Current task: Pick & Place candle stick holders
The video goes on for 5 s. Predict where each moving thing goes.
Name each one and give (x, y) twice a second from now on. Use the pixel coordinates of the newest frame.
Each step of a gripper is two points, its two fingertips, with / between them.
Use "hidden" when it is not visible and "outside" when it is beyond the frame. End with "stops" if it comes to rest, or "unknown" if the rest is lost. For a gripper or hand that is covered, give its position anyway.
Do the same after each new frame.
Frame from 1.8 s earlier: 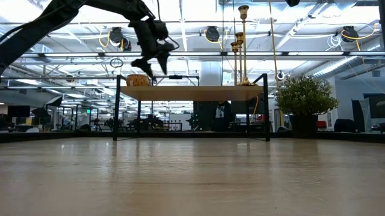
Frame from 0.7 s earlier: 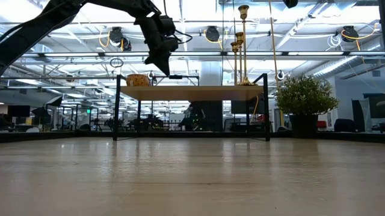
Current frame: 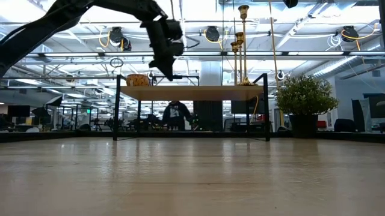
robot's left gripper: (172, 82)/(172, 82) (183, 72)/(183, 72) (223, 28)/(223, 28) (206, 0)/(206, 0) (156, 43)/(156, 43) (136, 34)/(136, 34) (106, 49)/(106, 49) (145, 66)/(145, 66) (160, 71)/(160, 71) (174, 75)/(174, 75) (167, 84)/(167, 84)

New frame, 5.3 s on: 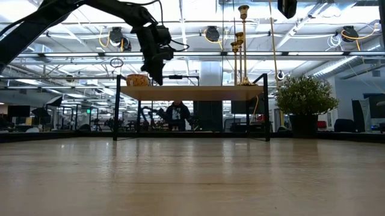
robot's left gripper: (163, 85)/(163, 85) (164, 85)/(164, 85) (163, 90)/(163, 90) (166, 88)/(166, 88) (183, 56)/(183, 56) (168, 21)/(168, 21) (154, 16)/(154, 16) (154, 13)/(154, 13) (164, 37)/(164, 37) (176, 27)/(176, 27) (177, 26)/(177, 26)
robot's right gripper: outside outside outside outside outside outside outside outside outside outside (298, 14)/(298, 14)

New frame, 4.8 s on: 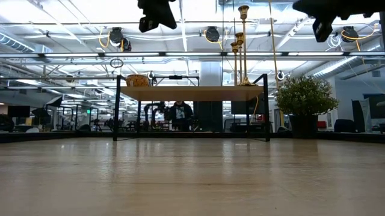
robot's left gripper: (177, 27)/(177, 27) (177, 26)/(177, 26) (177, 25)/(177, 25) (177, 25)/(177, 24) (177, 24)/(177, 24) (177, 24)/(177, 24) (177, 25)/(177, 25) (177, 24)/(178, 24) (165, 10)/(165, 10) (139, 5)/(139, 5) (128, 45)/(128, 45)
robot's right gripper: (297, 4)/(297, 4) (304, 28)/(304, 28) (312, 40)/(312, 40) (309, 58)/(309, 58) (303, 65)/(303, 65) (303, 68)/(303, 68) (304, 73)/(304, 73) (304, 73)/(304, 73) (304, 70)/(304, 71) (303, 67)/(303, 68) (303, 66)/(303, 67)

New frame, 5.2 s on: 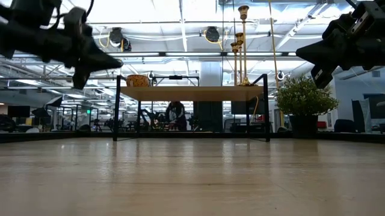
robot's left gripper: (124, 61)/(124, 61) (117, 72)/(117, 72) (104, 60)/(104, 60) (96, 60)/(96, 60) (98, 65)/(98, 65) stops
robot's right gripper: (303, 66)/(303, 67) (303, 67)/(303, 67) (303, 67)/(303, 67) (303, 67)/(303, 67) (303, 67)/(303, 67) (302, 76)/(302, 76) stops

